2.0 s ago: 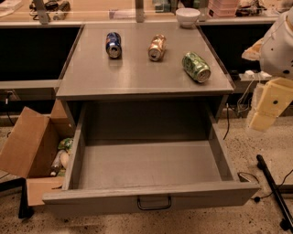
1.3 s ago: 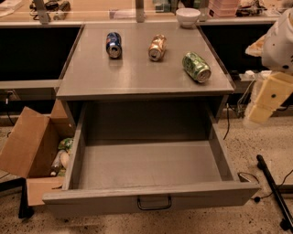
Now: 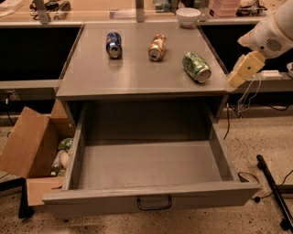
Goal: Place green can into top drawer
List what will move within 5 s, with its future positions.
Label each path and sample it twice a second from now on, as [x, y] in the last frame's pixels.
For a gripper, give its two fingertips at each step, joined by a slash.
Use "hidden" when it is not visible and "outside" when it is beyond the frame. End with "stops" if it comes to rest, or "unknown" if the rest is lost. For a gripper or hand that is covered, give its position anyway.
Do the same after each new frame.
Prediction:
gripper with yellow fingers: [228, 90]/[238, 41] [222, 87]/[233, 41] [215, 83]/[228, 41] [206, 78]/[223, 40] [198, 73]/[218, 40] [193, 72]/[216, 41] [189, 74]/[213, 47] [186, 75]/[211, 49] [186, 75]/[208, 52] [188, 75]/[204, 55] [190, 74]/[199, 58]

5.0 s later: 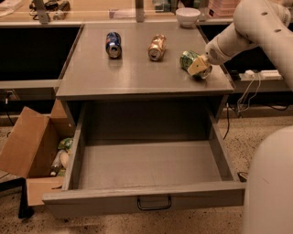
green can: [196, 65] [194, 63] [190, 53] [188, 53] [184, 58] [178, 72] [174, 78] [172, 98] [170, 117] [169, 133] [166, 143]
gripper with yellow fingers: [190, 74]/[199, 58] [189, 72]/[197, 56] [187, 64]/[194, 48] [186, 65]/[193, 48] [183, 70]/[190, 51] [180, 85]/[185, 62] [177, 91]/[181, 66] [176, 111]/[179, 86] [175, 130]/[178, 106] [172, 145]/[175, 123] [168, 155]/[171, 133]

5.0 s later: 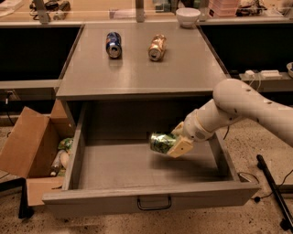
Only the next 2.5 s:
green can: [166, 143] [164, 148] [163, 152] [163, 151] [163, 153] [163, 154]
gripper with yellow fingers: [168, 155]/[171, 133] [166, 160]/[169, 138] [165, 164]/[168, 142] [165, 163]/[167, 141] [170, 166]/[169, 132] [175, 169]/[172, 122]

